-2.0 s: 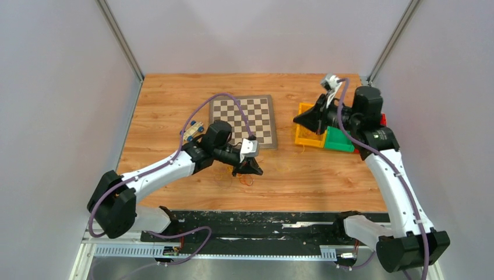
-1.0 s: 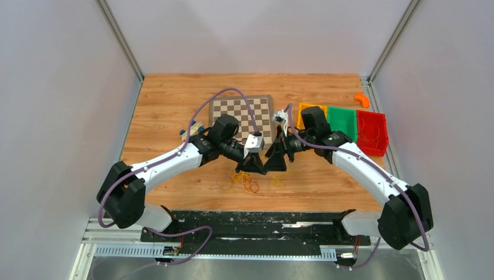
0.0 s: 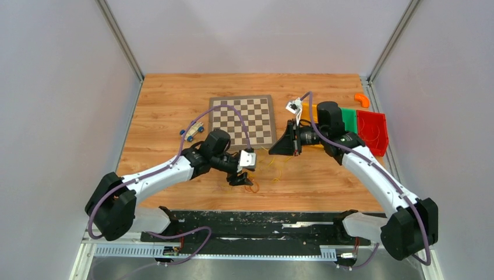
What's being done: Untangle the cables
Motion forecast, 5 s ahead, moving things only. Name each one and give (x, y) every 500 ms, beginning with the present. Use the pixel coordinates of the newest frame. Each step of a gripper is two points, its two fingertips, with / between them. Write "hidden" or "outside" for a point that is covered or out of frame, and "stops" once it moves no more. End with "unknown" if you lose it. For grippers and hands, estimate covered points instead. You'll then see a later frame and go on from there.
yellow cable: (272, 163) (280, 152) (295, 144) (282, 178) (278, 190) (279, 188) (293, 160) (341, 123) (342, 127) stops
orange cable: (252, 184) (253, 179) (249, 181) (243, 180) stops
yellow cable: (245, 177) (242, 176) (235, 173) (229, 174) stops
thin purple cable: (233, 183) (232, 181) (228, 177) (220, 179) (220, 179) (220, 179) (220, 179) hidden hidden hidden hidden
robot's left gripper: (255, 171)/(253, 185) (246, 172)/(246, 172) (220, 173)/(220, 173) (216, 175)/(216, 175) (217, 172)/(217, 172) (217, 172)/(217, 172) (216, 162)/(216, 182) (215, 158)/(217, 179) stops
robot's right gripper: (268, 152)/(268, 152) (289, 127)/(289, 127) (316, 117)/(316, 117) (288, 169)/(291, 165) (279, 185)/(289, 170) (275, 186)/(283, 170) (288, 155)/(288, 155) (341, 110)/(342, 109) (339, 118)/(339, 118) (343, 103)/(343, 103) (343, 118)/(343, 118)

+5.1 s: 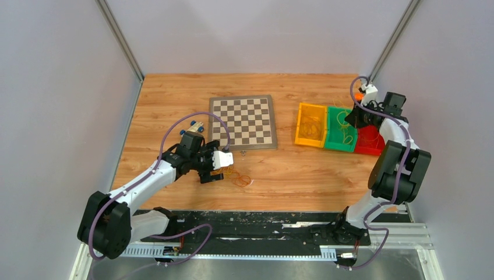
yellow cable: (345, 128) (339, 130) (339, 131) (338, 130) (337, 132) (337, 136) (338, 135) stops
robot's left gripper: (215, 155)/(218, 176) (215, 154)/(217, 175) (214, 154)/(217, 175) (213, 152)/(217, 174) (213, 152)/(216, 173) (213, 152)/(216, 174) (212, 153)/(215, 174) (220, 161)/(221, 171) (232, 157)/(233, 160) (206, 150)/(212, 162) (210, 150)/(217, 163)
robot's right gripper: (346, 119)/(346, 119) (338, 131)/(339, 131) (335, 127)/(348, 125) (336, 124)/(337, 124) (342, 128)/(342, 128) (342, 134)/(342, 134) (333, 128)/(346, 123) (307, 122)/(322, 112) (271, 151)/(281, 144) (242, 185)/(248, 176) (247, 168)/(247, 167)

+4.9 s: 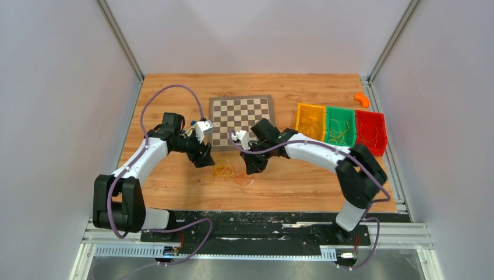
orange cable: (244, 179) (243, 152) (244, 119) (269, 97) (280, 134) (278, 164) (274, 169) (275, 171) (277, 173) (299, 165) (334, 144)
yellow cable: (224, 170) (229, 172) (233, 172) (237, 165) (237, 162) (238, 160) (238, 159) (238, 159) (238, 160) (235, 157) (225, 160)
thin purple cable: (210, 178) (210, 179) (217, 177) (232, 171) (240, 168) (244, 167) (245, 169) (245, 169) (244, 168) (239, 162) (227, 165)
robot's left gripper: (208, 152)/(215, 163) (226, 137)/(231, 161) (241, 157)/(242, 162) (233, 161)/(233, 162) (212, 168)/(212, 168) (218, 161)/(218, 161) (226, 153)/(231, 164) (228, 158)/(237, 165) (230, 161)/(240, 166) (235, 158)/(235, 158) (216, 160)/(216, 160)
robot's right gripper: (248, 173)/(248, 173) (244, 145)/(244, 145) (244, 106)/(244, 105) (296, 55)/(297, 54) (299, 108)/(300, 108) (287, 167)/(288, 164) (264, 170)/(271, 160) (257, 174)/(262, 166) (263, 173)/(263, 172) (279, 166)/(279, 165) (323, 140)/(324, 139)

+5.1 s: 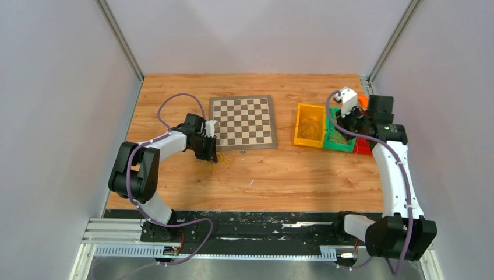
orange cable: (344, 137) (371, 132) (369, 132) (369, 134) (369, 136) (370, 135) (370, 135) hidden (370, 135) stops
yellow cable: (222, 161) (222, 164) (221, 163) (221, 163) (221, 163) (223, 165) (229, 169) (242, 172) (238, 173) (233, 160) (219, 116)
thin purple cable: (223, 167) (223, 171) (223, 171) (223, 171) (223, 171) (226, 173) (234, 177) (245, 179) (241, 182) (235, 172) (221, 140)
robot's left gripper: (216, 161)/(217, 161) (214, 158)/(223, 159) (215, 157)/(224, 158) (214, 156)/(223, 157) (213, 156)/(222, 156) (213, 156)/(222, 156) (230, 166)/(231, 166) (224, 147)/(231, 150) (216, 168)/(223, 166) (207, 159)/(214, 156) (201, 138)/(212, 145)
robot's right gripper: (335, 129)/(336, 128) (366, 113)/(367, 113) (363, 115)/(364, 115) (369, 124)/(370, 124) (364, 136)/(364, 136) (364, 130)/(373, 128) (345, 115)/(364, 106) (276, 155)/(284, 142) (241, 181)/(244, 168) (230, 175)/(231, 175) (221, 101)/(221, 100)

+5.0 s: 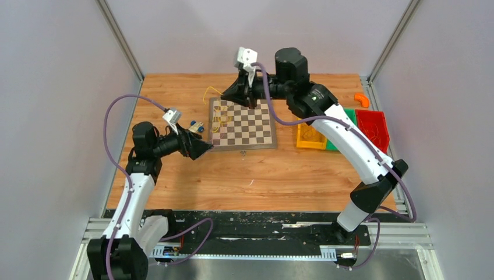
yellow cable: (218, 113) (221, 128) (228, 128) (221, 127) (223, 128) (224, 128) (235, 133) (298, 135) (359, 134) (302, 153) (297, 169)
thin purple cable: (220, 138) (228, 147) (241, 145) (232, 145) (237, 146) (232, 143) (233, 144) (204, 153) (175, 163) (199, 164) (206, 164)
robot's left gripper: (201, 136)/(212, 144) (207, 125)/(216, 143) (218, 131)/(222, 141) (222, 134)/(223, 139) (222, 133)/(224, 138) (224, 131)/(225, 135) (223, 136)/(223, 136) (174, 141)/(174, 141) (172, 150)/(172, 150) (196, 152)/(196, 152) (203, 154)/(203, 154)
robot's right gripper: (221, 98)/(221, 98) (217, 105)/(217, 105) (217, 109)/(217, 109) (217, 110)/(217, 109) (217, 108)/(217, 107) (217, 108)/(217, 108) (233, 105)/(233, 104) (338, 108)/(339, 108) (346, 113)/(347, 113) (328, 119)/(328, 119) (295, 164)/(295, 164)

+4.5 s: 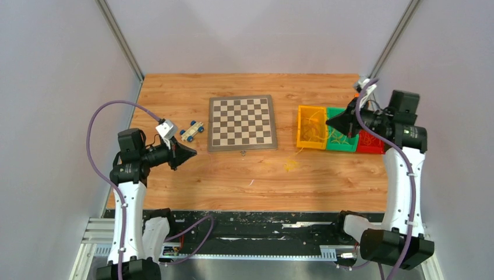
yellow cable: (298, 156) (297, 169) (296, 180) (303, 175) (322, 144) (356, 130) (348, 134) (341, 137) (340, 136) (340, 136) hidden
thin purple cable: (200, 164) (206, 164) (211, 165) (213, 165) (213, 165) (213, 165) (213, 166) (218, 166) (238, 167) (247, 175) (249, 193)
robot's left gripper: (197, 152)/(197, 152) (203, 154)/(203, 154) (203, 155)/(203, 155) (203, 154)/(203, 154) (203, 153)/(203, 153) (203, 154)/(203, 154) (203, 153)/(203, 153) (208, 157)/(208, 157) (241, 155)/(241, 155) (244, 163)/(246, 167) (223, 152)/(230, 159)
robot's right gripper: (326, 122)/(326, 121) (295, 165)/(296, 165) (306, 181)/(316, 165) (305, 175)/(307, 173) (326, 138)/(326, 138) (370, 119)/(371, 119) (354, 120)/(354, 120) (334, 136)/(344, 133) (322, 122)/(339, 111) (297, 147)/(309, 137) (270, 170)/(277, 153)

